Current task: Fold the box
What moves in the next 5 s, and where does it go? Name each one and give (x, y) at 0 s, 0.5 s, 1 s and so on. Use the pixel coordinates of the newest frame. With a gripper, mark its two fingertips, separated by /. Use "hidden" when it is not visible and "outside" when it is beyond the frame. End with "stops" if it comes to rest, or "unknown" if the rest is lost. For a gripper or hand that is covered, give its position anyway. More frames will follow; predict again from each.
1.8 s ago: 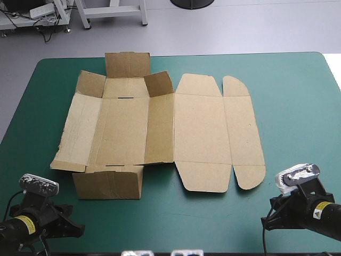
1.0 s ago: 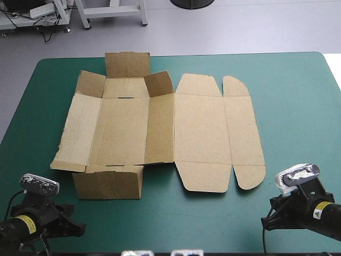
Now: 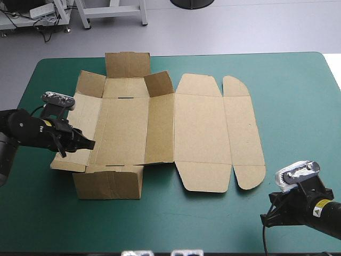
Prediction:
brown cardboard box: (158, 130) (158, 130) (158, 130) (158, 130) (166, 128) (176, 126) (182, 126) (184, 126) (182, 119) (178, 104) (174, 111)
left gripper: (82, 132)/(81, 134) (61, 138)/(60, 141) (65, 139)/(60, 144) (71, 135)/(65, 142) (87, 137)/(82, 141) (106, 134)/(104, 136) (116, 134)/(114, 136) (113, 141)/(111, 143) (107, 126)/(105, 127) (100, 88)/(98, 88) (108, 67)/(106, 65)
right gripper: (269, 196)/(270, 193) (268, 195)/(269, 192) (267, 195)/(268, 192) (266, 194)/(267, 191) (265, 193)/(266, 190) (265, 192)/(266, 189) (265, 192)/(266, 189) (264, 192)/(265, 189) (264, 192)/(265, 189) (260, 183)/(261, 180) (255, 159)/(258, 155)

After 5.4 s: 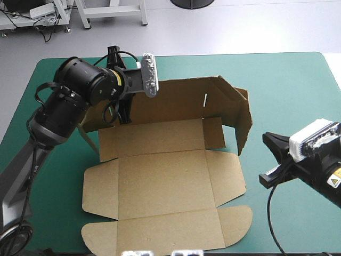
brown cardboard box: (168, 165) (168, 170) (167, 172) (175, 170) (176, 169) (175, 168) (173, 168) (172, 170) (173, 172) stops
left gripper: (137, 92)/(136, 90) (138, 98)/(137, 96) (141, 101)/(140, 98) (151, 101)/(150, 98) (150, 100)/(149, 97) (150, 100)/(149, 97) (150, 101)/(149, 99) (150, 103)/(149, 101) (151, 106)/(150, 103) stops
right gripper: (263, 138)/(265, 133) (271, 97)/(275, 93) (272, 84)/(275, 80) (266, 86)/(268, 83) (250, 91)/(252, 88) (237, 98)/(238, 96) (233, 116)/(234, 112) (231, 122)/(232, 118) (230, 121)/(232, 118) (225, 131)/(230, 121) (219, 140)/(229, 125)

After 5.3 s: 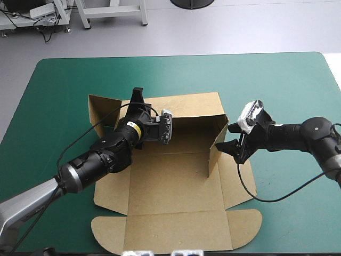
brown cardboard box: (170, 173) (170, 173) (170, 173) (170, 173) (170, 173) (170, 173) (169, 172) (178, 177) (182, 180) stops
left gripper: (151, 107)/(150, 104) (151, 107)/(150, 104) (151, 107)/(150, 104) (151, 107)/(150, 105) (151, 107)/(150, 105) (151, 107)/(150, 105) (149, 108)/(148, 105) (148, 119)/(145, 112) (151, 138)/(147, 122) (137, 129)/(140, 119) (95, 108)/(97, 101)
right gripper: (216, 145)/(228, 127) (213, 143)/(225, 127) (210, 140)/(223, 127) (207, 138)/(220, 127) (207, 137)/(222, 125) (209, 123)/(221, 115) (211, 118)/(216, 115) (211, 120)/(214, 117) (209, 123)/(213, 119) stops

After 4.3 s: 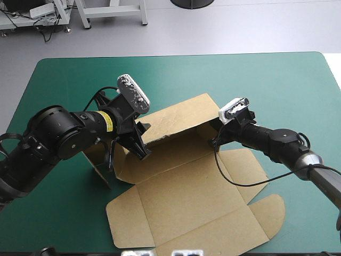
brown cardboard box: (182, 180) (182, 180) (187, 183) (196, 179) (201, 180) (204, 176) (202, 173) (202, 172) (202, 173) (204, 176) (204, 176)
left gripper: (147, 136)/(150, 125) (114, 115)/(116, 107) (58, 94)/(59, 88) (48, 91)/(49, 87) (48, 91)/(49, 87) (51, 89)/(52, 85) stops
right gripper: (209, 123)/(213, 119) (210, 123)/(213, 119) (214, 126)/(218, 122) (228, 115)/(232, 113) (230, 112)/(234, 110) (217, 107)/(221, 106) (215, 96)/(225, 96) (212, 117)/(227, 109) (213, 114)/(222, 109) (212, 111)/(219, 108) (212, 111)/(219, 108)

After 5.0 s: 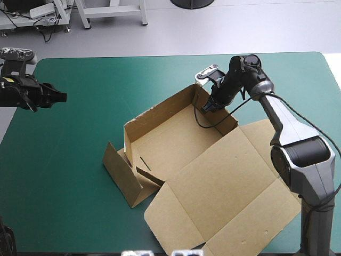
brown cardboard box: (204, 177) (203, 176) (200, 175) (199, 142) (196, 115) (201, 108) (209, 109) (220, 110) (216, 111) (204, 117) (202, 123)
left gripper: (52, 89)/(53, 85) (52, 89)/(53, 85) (52, 88)/(53, 85) (52, 88)/(53, 84) (64, 91)/(64, 88) (99, 87)/(99, 85) (130, 87)/(130, 84) (140, 86)/(140, 83) (140, 81)/(140, 78) (140, 87)/(139, 84) (145, 92)/(145, 88)
right gripper: (212, 111)/(218, 108) (208, 116)/(226, 107) (211, 116)/(219, 111) (223, 80)/(228, 77) (239, 43)/(246, 43) (248, 32)/(255, 34) (249, 37)/(256, 39) (250, 44)/(257, 45) (239, 49)/(246, 50) (221, 56)/(227, 56) (217, 60)/(224, 59)

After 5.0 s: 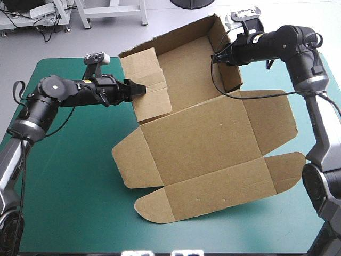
brown cardboard box: (203, 122) (196, 135) (190, 148) (186, 155) (188, 153) (191, 151) (201, 149) (196, 155) (180, 171) (177, 180) (177, 181)
left gripper: (145, 91)/(145, 87) (143, 99)/(140, 97) (140, 106)/(135, 106) (137, 111)/(130, 112) (134, 111)/(126, 113) (133, 111)/(124, 114) (139, 113)/(131, 116) (138, 117)/(131, 119) (131, 127)/(125, 127) (133, 135)/(125, 134) (139, 136)/(126, 134)
right gripper: (218, 59)/(224, 58) (212, 72)/(219, 71) (207, 85)/(213, 84) (203, 92)/(209, 90) (200, 89)/(206, 87) (200, 85)/(206, 84) (208, 84)/(214, 83) (211, 93)/(217, 92) (209, 118)/(215, 116) (208, 132)/(218, 129) (206, 132)/(221, 129)

